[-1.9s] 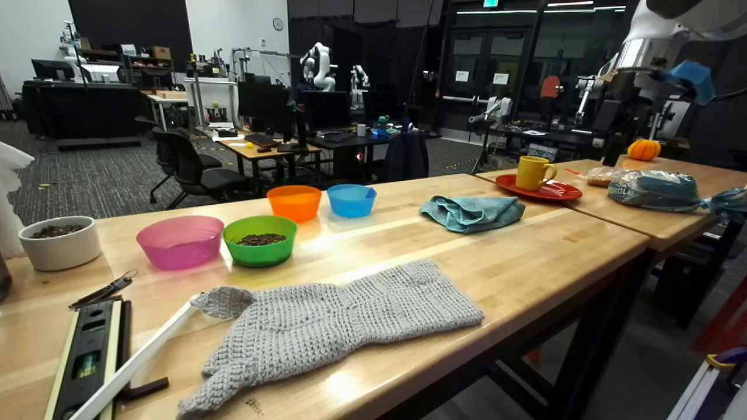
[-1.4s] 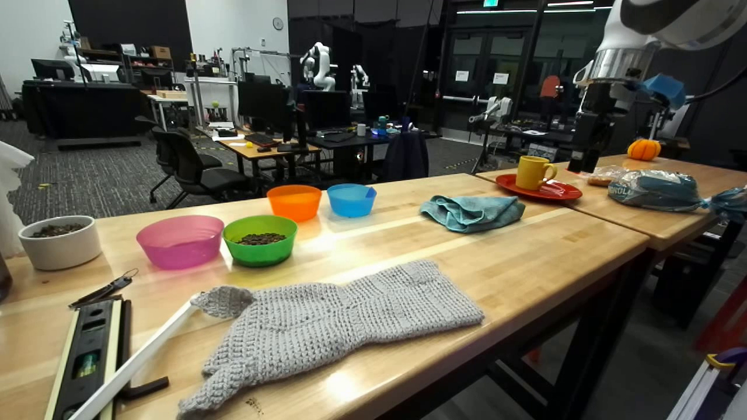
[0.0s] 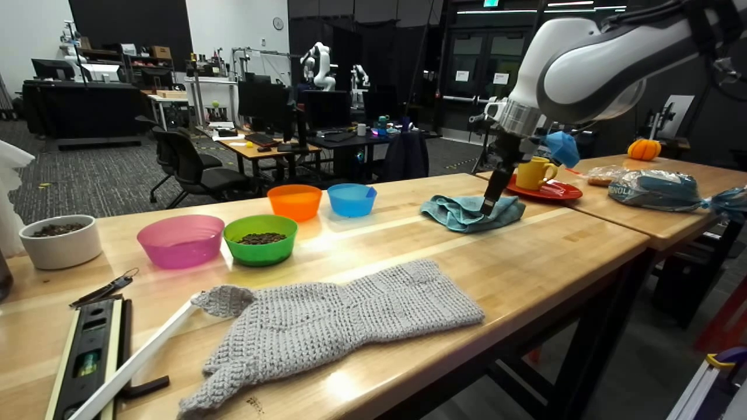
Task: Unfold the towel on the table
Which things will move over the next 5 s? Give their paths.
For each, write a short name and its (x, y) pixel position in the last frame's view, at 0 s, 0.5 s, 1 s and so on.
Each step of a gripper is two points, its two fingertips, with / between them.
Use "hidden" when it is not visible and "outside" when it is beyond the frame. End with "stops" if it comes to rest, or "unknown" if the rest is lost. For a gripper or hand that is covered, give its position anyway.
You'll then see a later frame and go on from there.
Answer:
teal towel: (473, 212) (473, 212) (473, 212) (474, 212) (484, 205) (506, 189) (529, 170) (554, 144) (572, 136) (587, 131) (585, 129)
gripper: (491, 200)/(484, 216) (485, 208)/(480, 226) (480, 216)/(478, 225) (484, 215)/(484, 215) (512, 185)/(512, 185) (538, 125)/(538, 126) (573, 66)/(573, 66) (600, 24)/(600, 24) outside outside outside

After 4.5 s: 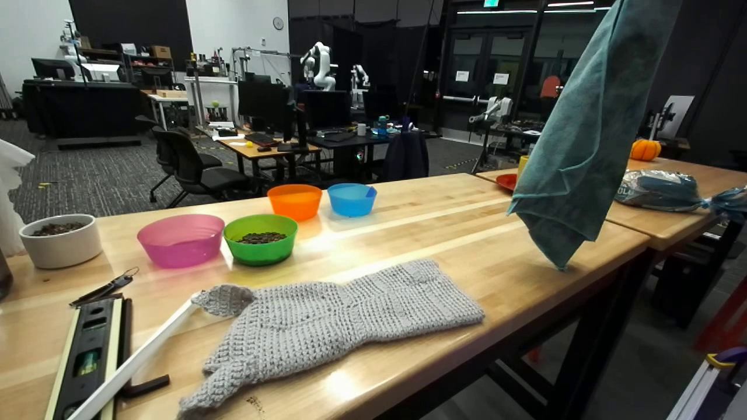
teal towel: (587, 131) (585, 129) (593, 129) (620, 135) (635, 145) (599, 146) (542, 171) (500, 188) (468, 197) (464, 220) (466, 230)
gripper: outside outside outside outside outside outside (562, 25)/(562, 25) (498, 58)/(499, 57) (469, 82)/(469, 81) (468, 86)/(467, 79) (478, 63)/(475, 47)

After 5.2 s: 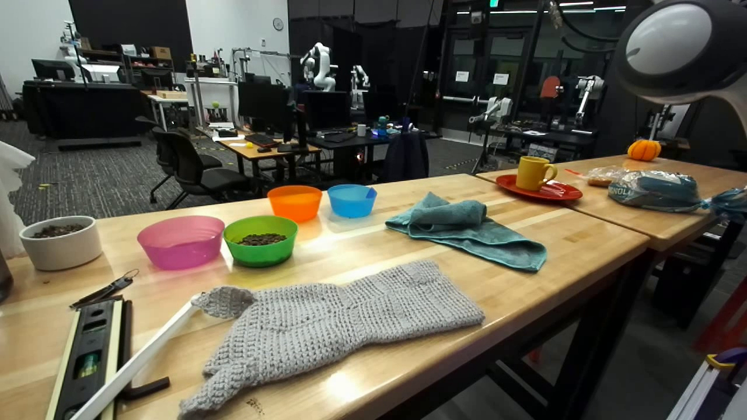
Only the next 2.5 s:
gripper: (479, 58)/(477, 41) (467, 59)/(467, 46) (464, 77)/(461, 66) (485, 86)/(480, 70) (481, 91)/(479, 70) (478, 109)/(477, 85)

